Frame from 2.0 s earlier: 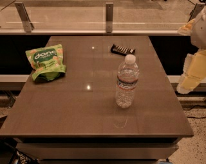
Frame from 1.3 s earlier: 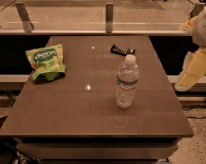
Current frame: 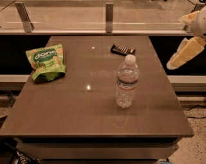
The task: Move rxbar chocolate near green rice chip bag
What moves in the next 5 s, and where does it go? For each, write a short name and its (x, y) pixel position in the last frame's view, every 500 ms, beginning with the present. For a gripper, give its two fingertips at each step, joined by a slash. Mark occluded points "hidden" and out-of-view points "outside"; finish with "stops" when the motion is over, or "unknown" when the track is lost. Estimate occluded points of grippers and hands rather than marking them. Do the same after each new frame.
robot gripper with yellow fingers: (169, 67)/(180, 20) (163, 63)/(176, 24) (158, 62)/(171, 27) (154, 62)/(167, 30) (149, 62)/(163, 32) (144, 60)/(157, 32) (141, 59)/(153, 33) (139, 58)/(150, 33) (136, 58)/(146, 33) (132, 58)/(142, 36) (129, 59)/(137, 38)

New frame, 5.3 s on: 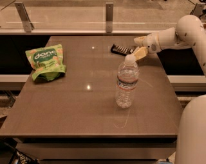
robot gripper with yellow fingers: (127, 59)/(135, 40) (125, 60)/(135, 42) (124, 61)/(136, 43) (123, 60)/(135, 43) (122, 60)/(135, 42) (121, 59)/(134, 41) (119, 57)/(129, 43) (119, 54)/(124, 46) (119, 53)/(123, 46) stops

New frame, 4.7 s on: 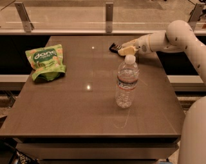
black rxbar chocolate bar: (121, 51) (121, 51) (120, 48) (119, 45) (119, 43) (117, 41) (116, 38) (110, 37) (103, 38) (96, 38) (91, 39)
robot gripper with yellow fingers: (119, 52)/(122, 46) (119, 52)/(122, 46) (118, 50)/(122, 44) (118, 47)/(121, 41) (117, 45)/(120, 39) (116, 43)/(119, 37) (114, 40)/(117, 34) (108, 39)/(111, 33) (101, 39)/(104, 33) (94, 40)/(98, 34) (89, 40)/(93, 35)

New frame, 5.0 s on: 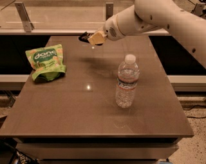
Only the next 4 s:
black rxbar chocolate bar: (91, 39) (87, 40) (87, 43) (83, 48) (79, 52) (78, 55) (79, 58) (77, 58) (76, 59)
robot gripper with yellow fingers: (89, 40)/(93, 35) (85, 42)/(89, 36) (84, 44)/(89, 38) (81, 49)/(85, 43) (78, 53)/(82, 47) (76, 57)/(80, 50) (75, 59)/(80, 52) (74, 60)/(80, 52) (72, 61)/(79, 53)

